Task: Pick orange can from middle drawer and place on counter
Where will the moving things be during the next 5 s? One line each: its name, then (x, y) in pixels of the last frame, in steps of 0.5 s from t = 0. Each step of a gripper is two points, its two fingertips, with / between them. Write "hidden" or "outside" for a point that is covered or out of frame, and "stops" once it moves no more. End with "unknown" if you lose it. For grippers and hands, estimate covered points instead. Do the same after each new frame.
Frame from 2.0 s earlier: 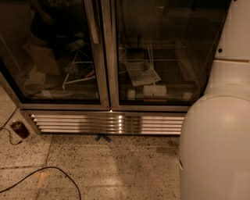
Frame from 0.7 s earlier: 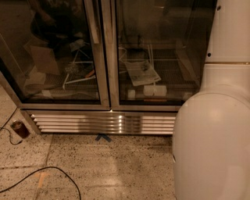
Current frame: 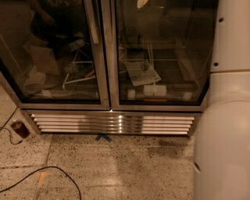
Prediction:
robot gripper with yellow fingers: (139, 7)/(127, 0) outside outside (159, 7)/(134, 0) (159, 9)/(133, 0) (153, 17)/(122, 0) (147, 25)/(111, 0) (143, 30)/(104, 0) (136, 27)/(107, 5) (126, 23)/(111, 11) (120, 19)/(118, 17)

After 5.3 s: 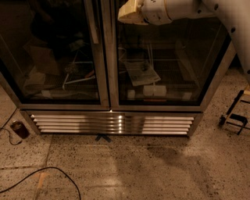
robot gripper with yellow fingers: (120, 21)/(119, 18) (119, 21)/(117, 19) (118, 22)/(116, 19) (118, 22)/(116, 19) (118, 22)/(115, 19) (118, 21)/(115, 18) (118, 21)/(115, 17) (114, 19)/(112, 16) (112, 16)/(109, 13) stops

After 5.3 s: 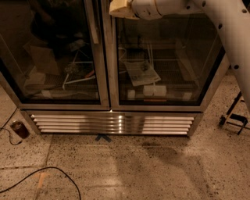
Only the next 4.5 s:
robot gripper with yellow fingers: (112, 15)/(110, 13) (112, 15)/(110, 13) (112, 15)/(110, 13) (118, 19)/(104, 9) (127, 23)/(102, 4) (131, 25)/(99, 1) (120, 20)/(102, 6) (112, 17)/(108, 12) (111, 17)/(108, 14) (109, 17)/(107, 15)

